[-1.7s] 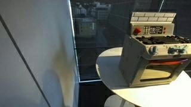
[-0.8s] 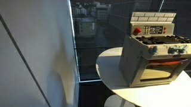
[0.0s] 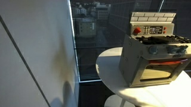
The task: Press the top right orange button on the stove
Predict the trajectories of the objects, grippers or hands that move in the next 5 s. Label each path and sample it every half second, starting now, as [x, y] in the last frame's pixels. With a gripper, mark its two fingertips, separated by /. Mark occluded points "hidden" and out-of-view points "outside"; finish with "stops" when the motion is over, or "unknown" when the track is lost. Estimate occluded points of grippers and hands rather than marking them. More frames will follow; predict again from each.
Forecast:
black robot gripper: outside outside outside outside outside [186, 22]/[190, 24] [179, 25]/[190, 26] [175, 26]/[188, 27] [173, 27]/[186, 28] [171, 28]/[185, 30] [169, 28]/[182, 29]

